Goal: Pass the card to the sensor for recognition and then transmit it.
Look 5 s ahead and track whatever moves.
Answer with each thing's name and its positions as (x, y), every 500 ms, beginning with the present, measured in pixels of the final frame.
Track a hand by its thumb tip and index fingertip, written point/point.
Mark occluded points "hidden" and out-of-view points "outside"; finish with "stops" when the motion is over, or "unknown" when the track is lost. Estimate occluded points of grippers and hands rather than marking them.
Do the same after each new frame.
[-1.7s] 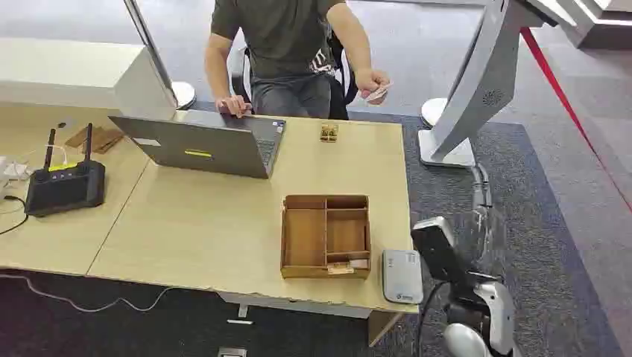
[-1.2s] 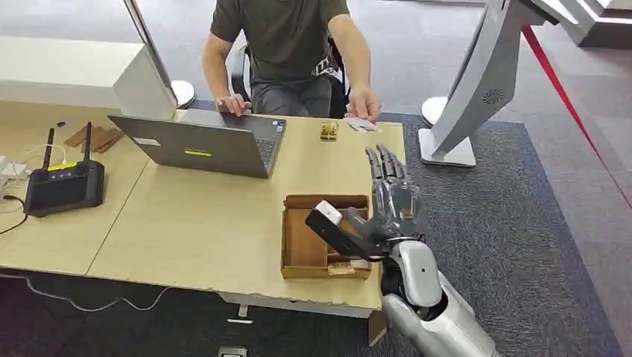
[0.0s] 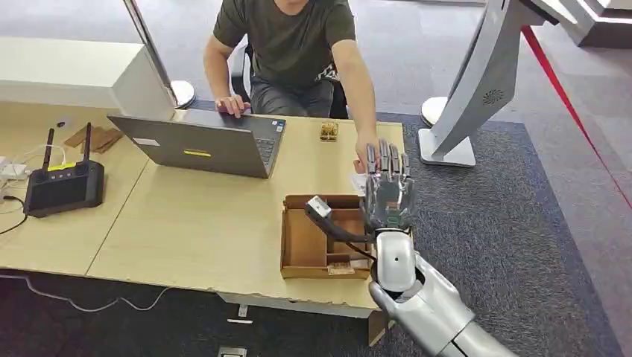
white ID card: (363, 183) (363, 184) (363, 185) (363, 185) (363, 185) hidden hidden hidden (374, 200) (389, 215) (403, 230)
robot hand: (362, 201)/(369, 144) (362, 201)/(368, 143) (361, 201)/(367, 143) (361, 201)/(367, 143) (362, 201)/(367, 149) (364, 199)/(366, 163) (366, 197)/(365, 177) (369, 199)/(366, 181) (371, 201)/(366, 186) (389, 219)/(383, 204) (407, 237)/(400, 221)
human hand on the right: (358, 170)/(368, 177) (358, 170)/(368, 177) (359, 171)/(369, 178) (359, 171)/(369, 178) (359, 172)/(369, 179) (358, 173)/(369, 180) (357, 175)/(369, 181) (359, 167)/(370, 173) (360, 159)/(370, 164) (353, 148)/(361, 155) (346, 138)/(353, 146)

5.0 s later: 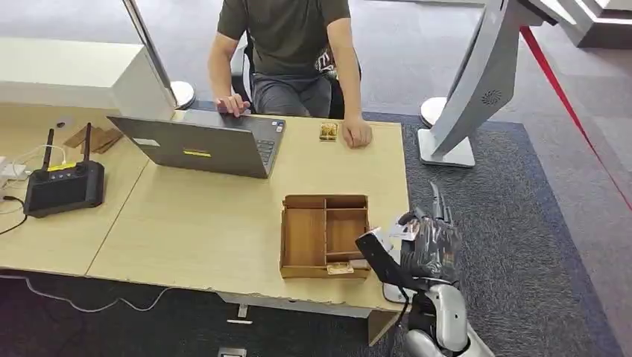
white ID card: (403, 230) (402, 241) (401, 252) (399, 262) (398, 262) (399, 258) (404, 236) (390, 210) (358, 197) (330, 190) (322, 192)
robot hand: (407, 237)/(400, 221) (407, 249)/(401, 235) (408, 261)/(403, 249) (407, 272)/(403, 261) (404, 273)/(400, 262) (406, 263)/(400, 249) (409, 240)/(401, 224) (393, 216)/(384, 201) (361, 203)/(352, 187) (331, 196)/(322, 179) (323, 200)/(314, 182)
human hand on the right: (346, 138)/(353, 146) (345, 138)/(352, 146) (345, 138)/(352, 146) (345, 138)/(352, 146) (344, 139)/(351, 147) (344, 138)/(351, 146) (345, 139)/(351, 147) (345, 139)/(352, 147) (329, 130)/(336, 138) (308, 126)/(315, 137) (301, 163)/(311, 184)

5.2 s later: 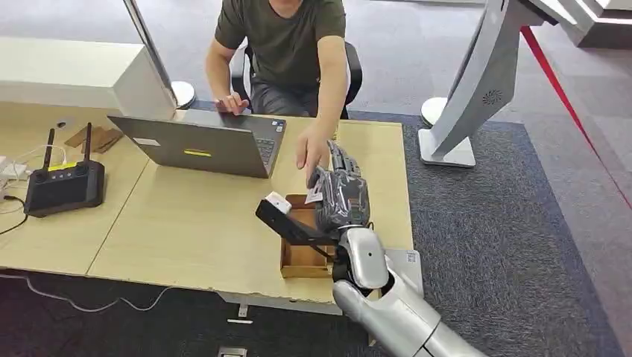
white ID card: (319, 193) (309, 152) (355, 116) (363, 128) hidden hidden hidden hidden hidden hidden hidden
robot hand: (320, 201)/(310, 184) (301, 205)/(312, 149) (299, 207)/(312, 144) (305, 207)/(322, 141) (332, 263)/(338, 194) (335, 295)/(333, 224) (328, 299)/(319, 238) (324, 299)/(316, 242) (325, 297)/(318, 242) (331, 292)/(328, 238) (342, 285)/(343, 232)
human hand on the right: (299, 166)/(308, 185) (298, 133)/(300, 151) (350, 110)/(357, 116) (350, 116)/(358, 127) (350, 133)/(357, 136) (354, 142)/(360, 149) stops

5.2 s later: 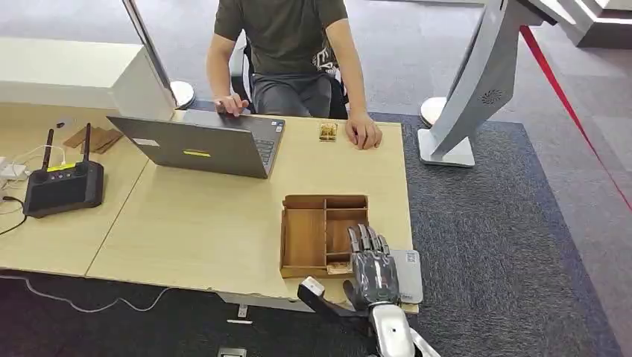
robot hand: (347, 283)/(351, 229) (346, 282)/(351, 227) (346, 280)/(351, 226) (343, 281)/(349, 226) (345, 278)/(349, 234) (348, 272)/(349, 249) (349, 273)/(346, 255) (355, 257)/(350, 244) (359, 249)/(365, 218) (359, 247)/(381, 189) (358, 252)/(378, 190)

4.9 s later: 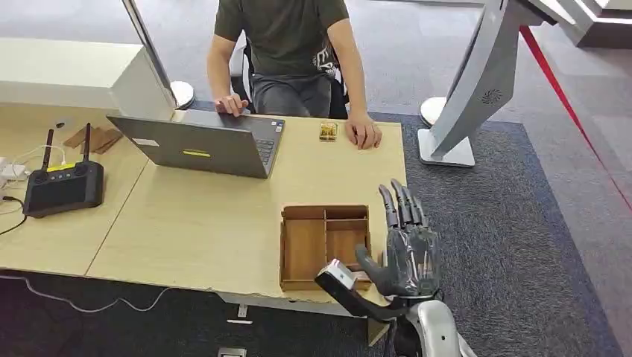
robot hand: (359, 248)/(382, 186) (354, 268)/(361, 204) (334, 294)/(329, 229) (319, 310)/(306, 249) (318, 309)/(306, 250) (324, 302)/(315, 246) (334, 297)/(327, 244) (337, 297)/(330, 245) (341, 293)/(335, 240) (343, 288)/(339, 238) (344, 278)/(341, 253)

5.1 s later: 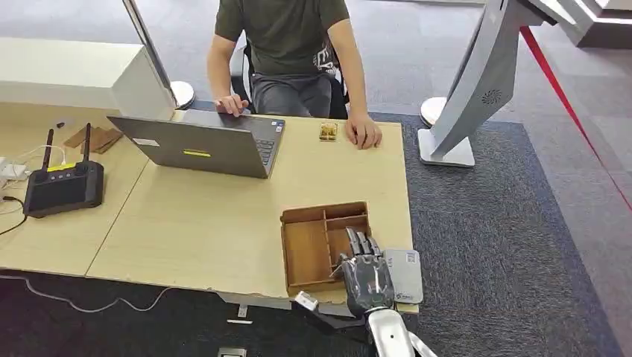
tan card: (339, 269) (341, 262) (347, 237) (341, 221) (334, 216) (327, 212) (322, 208) stops
robot hand: (345, 276)/(342, 257) (344, 269)/(339, 253) (351, 244)/(345, 226) (347, 228)/(339, 210) (341, 222)/(333, 205) (336, 217)/(327, 200) (331, 213)/(322, 196) stops
human hand on the right: (354, 142)/(359, 149) (354, 142)/(359, 149) (353, 141)/(359, 148) (348, 141)/(355, 148) (333, 153)/(340, 168) (318, 166)/(325, 188) (306, 174)/(313, 203) (311, 167)/(312, 197) stops

